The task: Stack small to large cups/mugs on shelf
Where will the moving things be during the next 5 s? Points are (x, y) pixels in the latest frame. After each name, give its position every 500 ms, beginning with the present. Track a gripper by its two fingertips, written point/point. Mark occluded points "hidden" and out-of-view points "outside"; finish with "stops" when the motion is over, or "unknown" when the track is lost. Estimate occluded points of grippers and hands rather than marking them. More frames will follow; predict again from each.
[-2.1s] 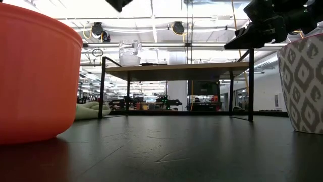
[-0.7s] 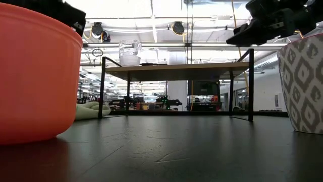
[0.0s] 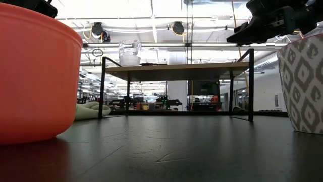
left gripper: (10, 33)/(28, 35) (8, 32)/(26, 34) (6, 32)/(24, 34) (4, 30)/(22, 32) (2, 24)/(16, 25) (1, 20)/(13, 21) outside outside outside outside (23, 0)/(63, 13)
right gripper: (227, 39)/(228, 42) (253, 31)/(260, 32) (279, 24)/(292, 22) (300, 18)/(318, 14) outside outside outside outside outside outside outside

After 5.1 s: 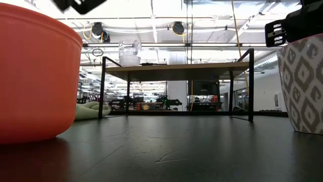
orange plastic mug: (31, 75) (31, 75) (31, 75) (31, 75) (31, 75) (31, 75) (24, 77) (53, 43) (111, 4) (148, 1) (140, 7)
left gripper: (23, 0)/(63, 13) (31, 33)/(68, 48) (31, 38)/(67, 52) (33, 51)/(69, 61) (39, 58)/(76, 69) (57, 61)/(70, 66) (58, 62)/(66, 65) (76, 32)/(84, 35) (105, 0)/(110, 0) outside outside

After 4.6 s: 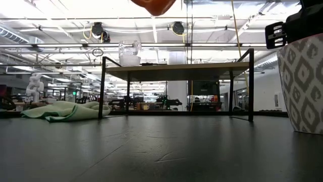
orange plastic mug: (155, 1) (136, 8) (117, 16) (120, 13) (138, 3) (151, 1) (161, 6) (166, 13) (165, 22) (163, 33) (159, 47)
left gripper: outside outside (103, 12)/(102, 16) outside outside outside (159, 4)/(157, 7) (160, 7)/(159, 11) (159, 17)/(157, 20) (155, 29)/(153, 32) (152, 41)/(151, 44)

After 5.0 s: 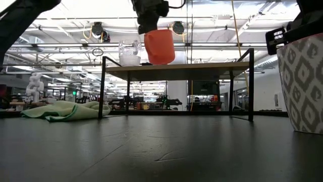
left gripper: (152, 41)/(151, 44) (151, 43)/(150, 45) (150, 44)/(149, 46) (151, 44)/(149, 47) (151, 44)/(149, 47) (152, 40)/(148, 44) (149, 20)/(147, 24) outside outside (109, 12)/(107, 15) (100, 23)/(99, 26)

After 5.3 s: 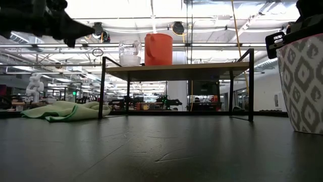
left gripper: (95, 30)/(93, 33) (91, 37)/(90, 40) (87, 44)/(86, 47) (84, 51)/(83, 54) stops
right gripper: outside outside outside outside outside (295, 15)/(317, 4) (282, 37)/(306, 27) (283, 58)/(310, 51) (282, 61)/(309, 54) (290, 70)/(318, 63) (292, 69)/(315, 63)

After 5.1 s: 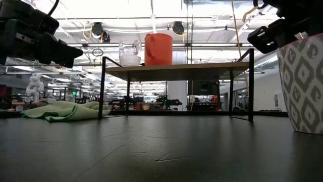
grey and white patterned mug: (309, 84) (309, 83) (304, 77) (298, 67) (302, 58) (302, 60) (271, 34) (229, 15) (211, 21) (208, 35) (206, 43)
left gripper: (83, 51)/(82, 55) (82, 53)/(81, 56) (82, 56)/(81, 59) (81, 59)/(80, 62) stops
right gripper: (293, 69)/(314, 63) (288, 71)/(301, 67) (285, 66)/(294, 63) (284, 56)/(293, 53) (294, 47)/(302, 45) (298, 49)/(306, 47) (276, 24)/(283, 22) (236, 7)/(240, 6) (218, 16)/(222, 14) (214, 31)/(217, 28) (211, 39)/(213, 37)

